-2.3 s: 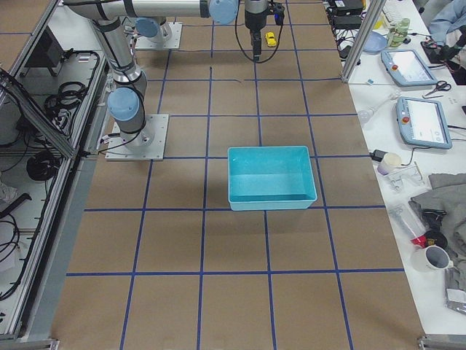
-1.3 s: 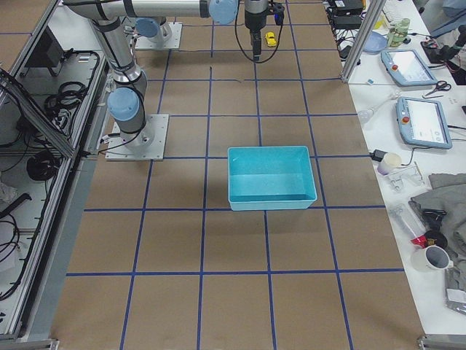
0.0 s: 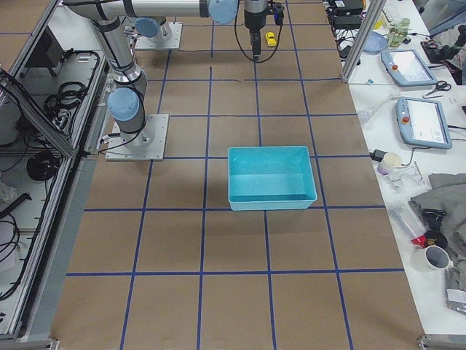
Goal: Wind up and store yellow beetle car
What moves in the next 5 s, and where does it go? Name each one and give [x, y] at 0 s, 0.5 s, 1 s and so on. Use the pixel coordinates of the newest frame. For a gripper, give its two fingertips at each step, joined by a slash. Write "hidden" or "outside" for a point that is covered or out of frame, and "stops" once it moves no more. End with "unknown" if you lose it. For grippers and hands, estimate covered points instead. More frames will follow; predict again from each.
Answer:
robot's left gripper: outside outside outside outside outside outside/[252, 0] outside/[259, 3] [250, 10]/[266, 12] [256, 22]/[272, 22] [261, 31]/[276, 30] [263, 37]/[278, 36]

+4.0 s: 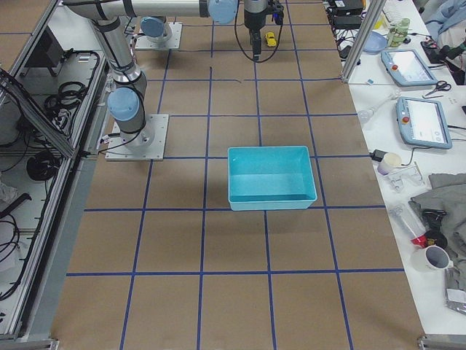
robot's left gripper: [256, 22]/[272, 22] [261, 31]/[276, 30] [263, 37]/[278, 36] [263, 41]/[277, 40] [269, 41]/[276, 40] [272, 43]/[279, 42] [269, 46]/[276, 46] stops

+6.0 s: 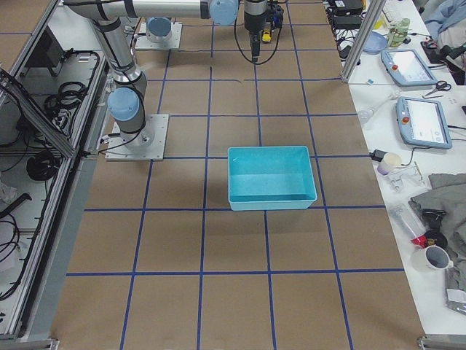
yellow beetle toy car: [267, 35] [265, 33] [264, 32] [264, 51] [266, 79] [267, 106] [267, 125] [268, 143] stops
robot's left gripper: [263, 38]/[270, 38] [262, 36]/[269, 36] [261, 34]/[268, 35] [260, 31]/[271, 32] [260, 21]/[274, 22] outside/[279, 3] outside outside outside outside outside
robot's right gripper: [253, 48]/[255, 62] [253, 48]/[255, 62] [253, 48]/[255, 62] [253, 48]/[255, 62] [253, 48]/[255, 62] [253, 48]/[255, 62] [254, 49]/[256, 64] [255, 53]/[256, 67] [253, 58]/[260, 72] [248, 67]/[264, 78] [244, 93]/[264, 98]

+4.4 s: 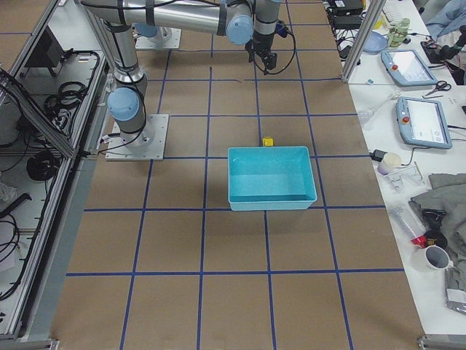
yellow beetle toy car: [268, 146] [268, 146] [268, 146] [268, 146] [268, 146] [268, 145] [269, 143] [275, 133] [280, 128] [277, 143] [274, 159]
robot's right gripper: [250, 65]/[265, 76] [244, 89]/[263, 95] [251, 121]/[271, 122] [257, 134]/[277, 133] [260, 142]/[278, 141] [260, 144]/[275, 144] [263, 144]/[272, 144] [269, 132]/[278, 132] [276, 118]/[286, 117] [277, 126]/[287, 126] [272, 153]/[282, 152]

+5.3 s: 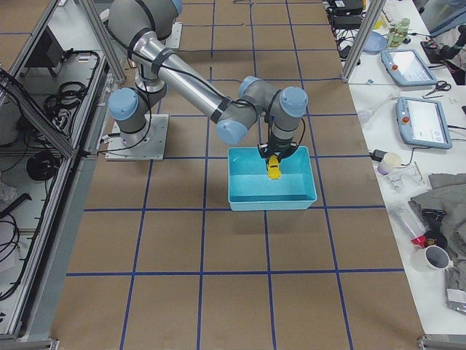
yellow beetle toy car: [273, 168] [268, 176] [264, 184] stops
robot's right gripper: [266, 165]/[277, 164] [261, 176]/[271, 176] [258, 180]/[268, 180] [256, 179]/[271, 179] [257, 171]/[279, 171] [255, 139]/[279, 140] [244, 104]/[270, 107] [243, 85]/[268, 92] [245, 56]/[266, 65] [242, 37]/[259, 48] [243, 30]/[254, 43]

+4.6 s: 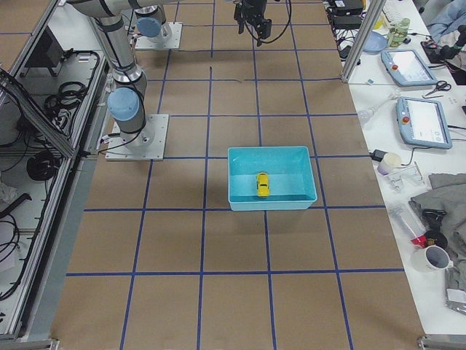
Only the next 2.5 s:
robot's right gripper: [242, 35]/[259, 47] [243, 29]/[253, 43] [250, 27]/[252, 41] [252, 28]/[253, 41] stops

